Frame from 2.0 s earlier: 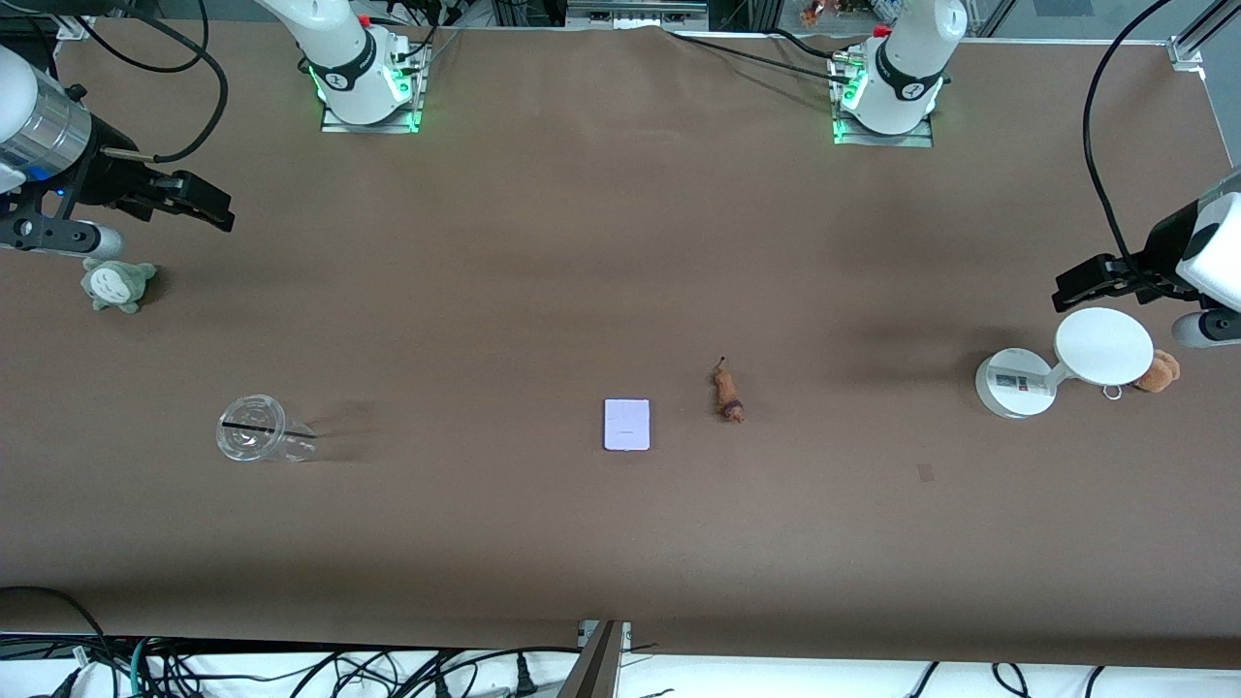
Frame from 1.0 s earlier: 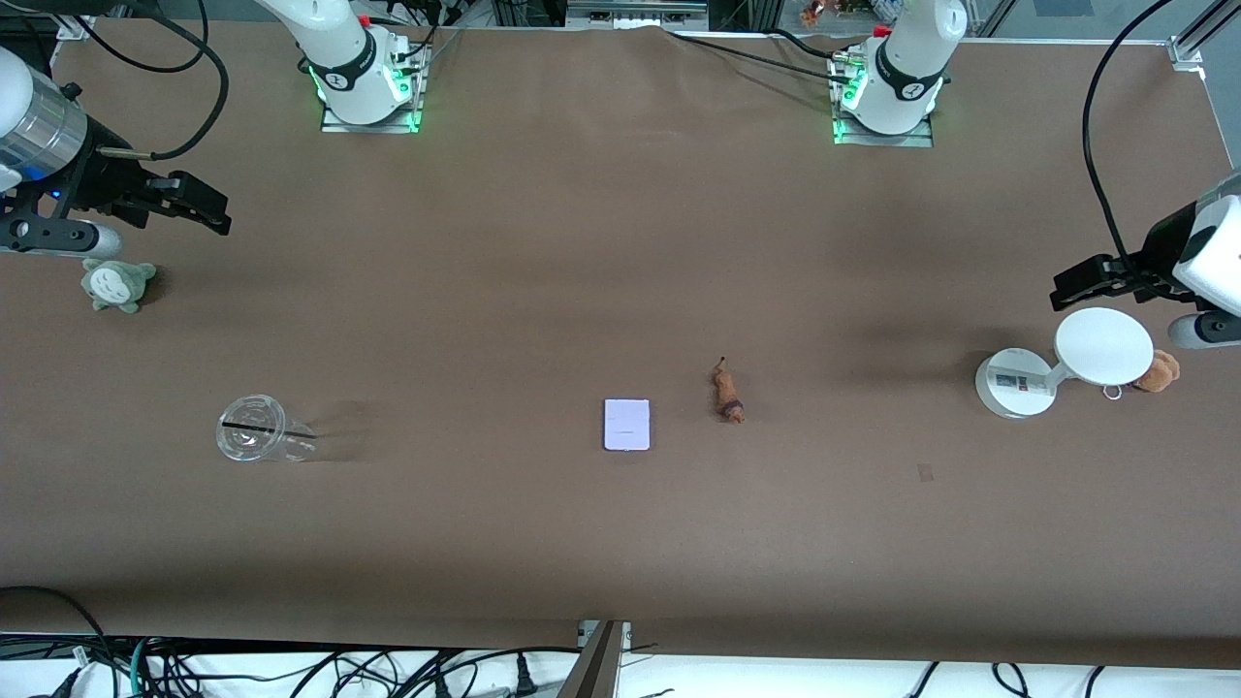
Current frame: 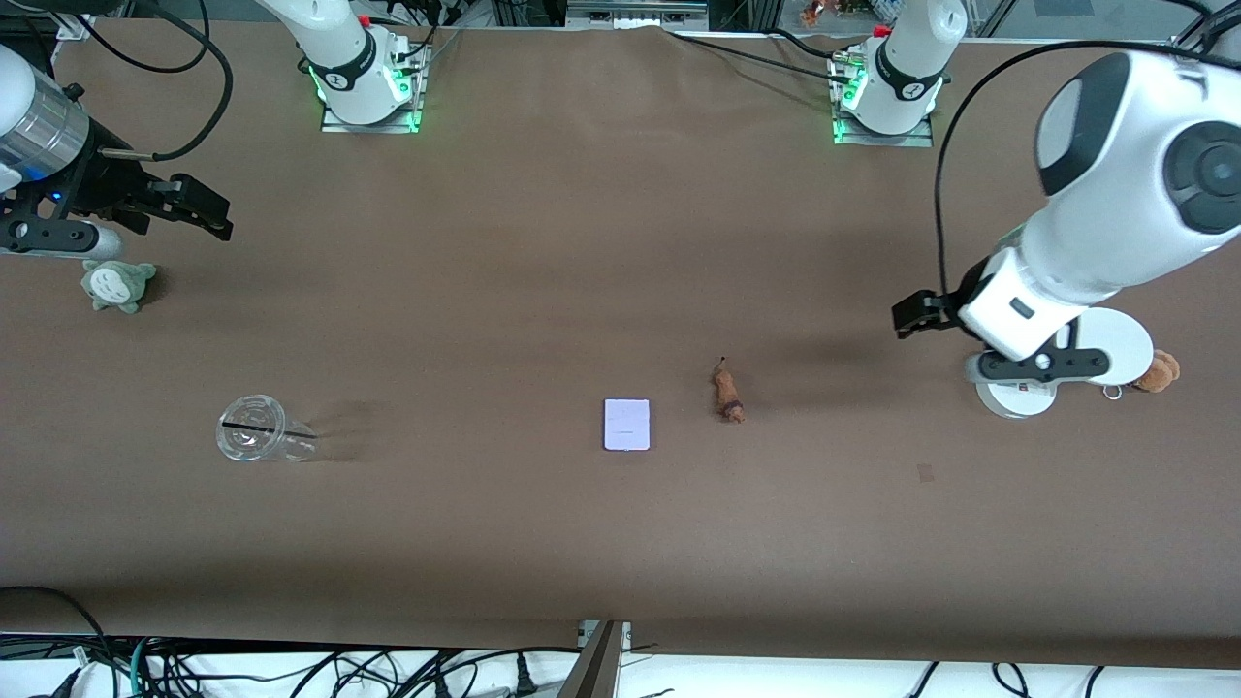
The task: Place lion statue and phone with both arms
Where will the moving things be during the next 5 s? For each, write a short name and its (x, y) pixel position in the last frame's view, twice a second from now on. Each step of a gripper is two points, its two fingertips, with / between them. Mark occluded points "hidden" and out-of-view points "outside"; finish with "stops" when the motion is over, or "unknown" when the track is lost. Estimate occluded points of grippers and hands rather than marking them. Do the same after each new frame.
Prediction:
small brown lion statue: (729, 394) (729, 394) (729, 394) (729, 394) hidden hidden hidden hidden (960, 417) (980, 398) (979, 396)
robot's left gripper: (902, 329)/(972, 327) (801, 351)/(867, 354) (737, 377)/(797, 381) (718, 394)/(773, 397) (699, 393)/(751, 395) (694, 389)/(745, 390) (707, 394)/(731, 393) (794, 411)/(815, 410) (938, 414)/(958, 415) (963, 397)/(982, 398) (963, 391)/(981, 393)
robot's right gripper: (150, 227)/(225, 233) (150, 228)/(226, 234) (150, 228)/(226, 234) (151, 228)/(226, 234) (153, 228)/(229, 234) (154, 228)/(230, 234) (154, 229)/(230, 235) (154, 230)/(230, 235) (210, 259)/(282, 260) (317, 315)/(380, 310) (455, 362)/(512, 363)

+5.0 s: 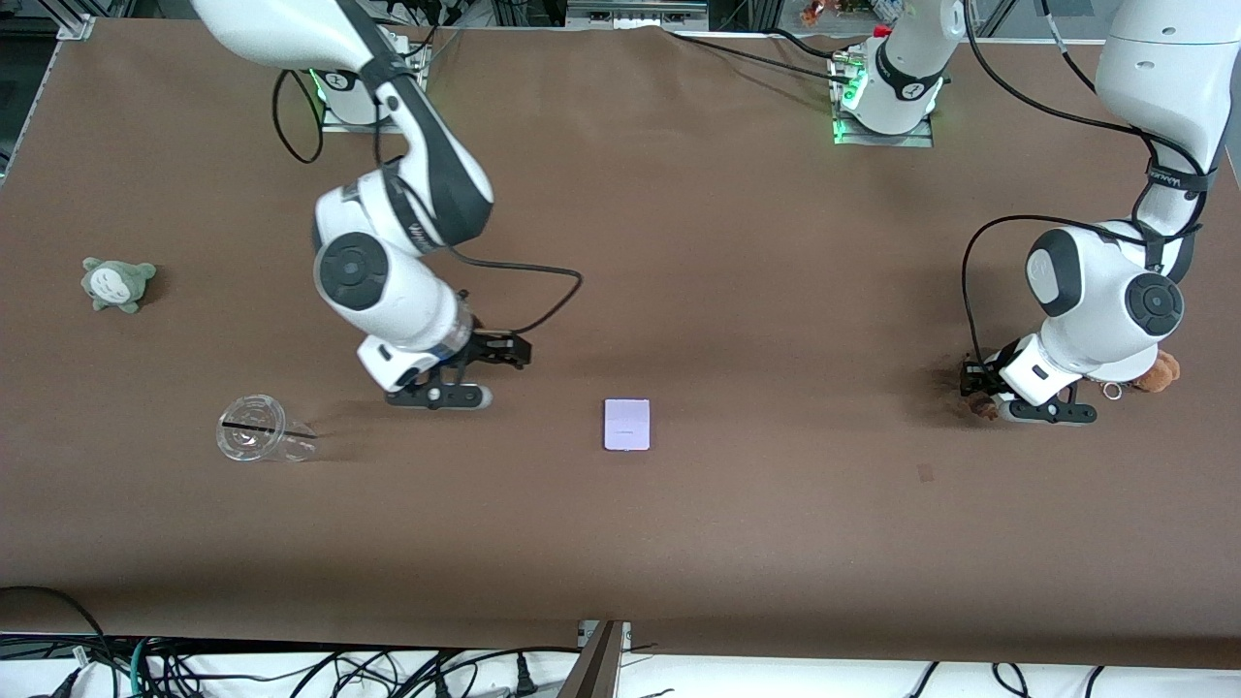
small brown lion statue: (979, 396) (962, 392) (957, 388) stops
lavender folding phone: (626, 425) (626, 425) (626, 425) (626, 425) (626, 425) (626, 425) (621, 427) (577, 443) (534, 460) (487, 470) (434, 458)
robot's left gripper: (963, 391)/(981, 393) (943, 389)/(961, 390) (936, 384)/(962, 385) (928, 384)/(977, 385) (970, 385)/(1025, 387) (1054, 371)/(1123, 374) (1113, 350)/(1192, 353) (1099, 300)/(1179, 301) (1043, 288)/(1120, 284) stops
robot's right gripper: (459, 362)/(515, 363) (549, 370)/(601, 375) (590, 378)/(642, 382) (602, 394)/(652, 396) (601, 407)/(652, 405) (601, 417)/(652, 413) (602, 419)/(653, 415) (607, 423)/(650, 420) (569, 443)/(615, 441) (435, 464)/(484, 459) (378, 449)/(423, 447)

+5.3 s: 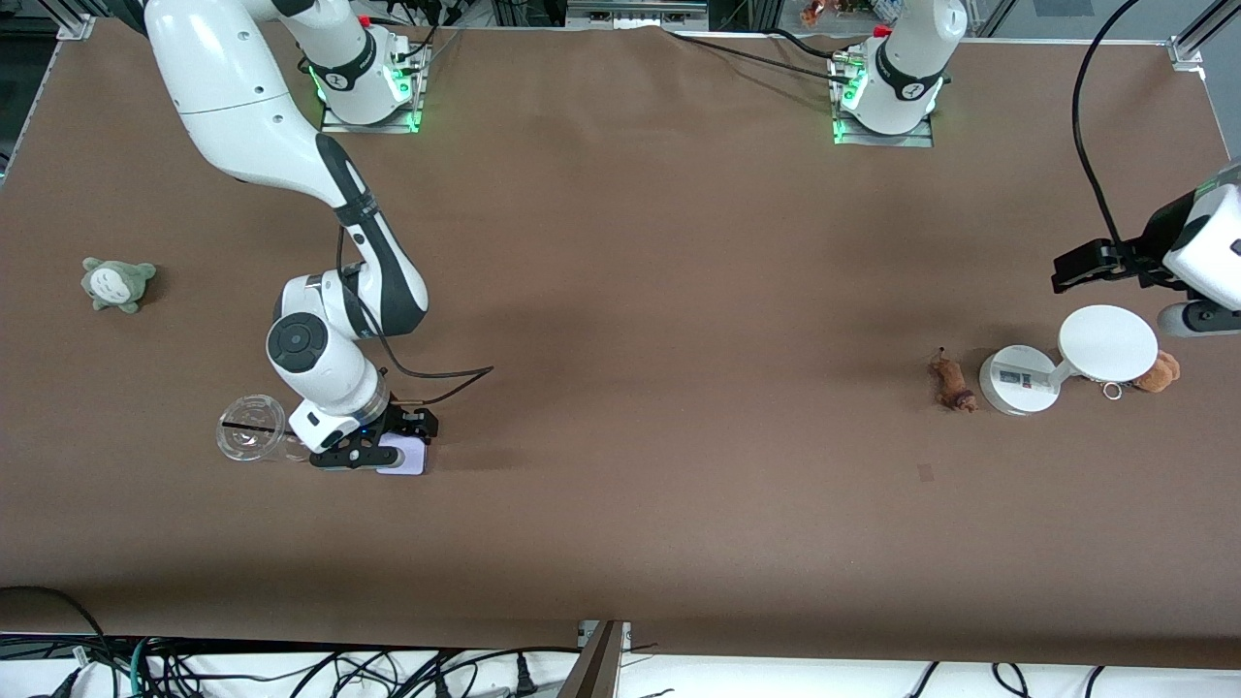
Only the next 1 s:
robot's right gripper: (378, 441)/(424, 440) (371, 435)/(422, 435) (315, 397)/(372, 399)

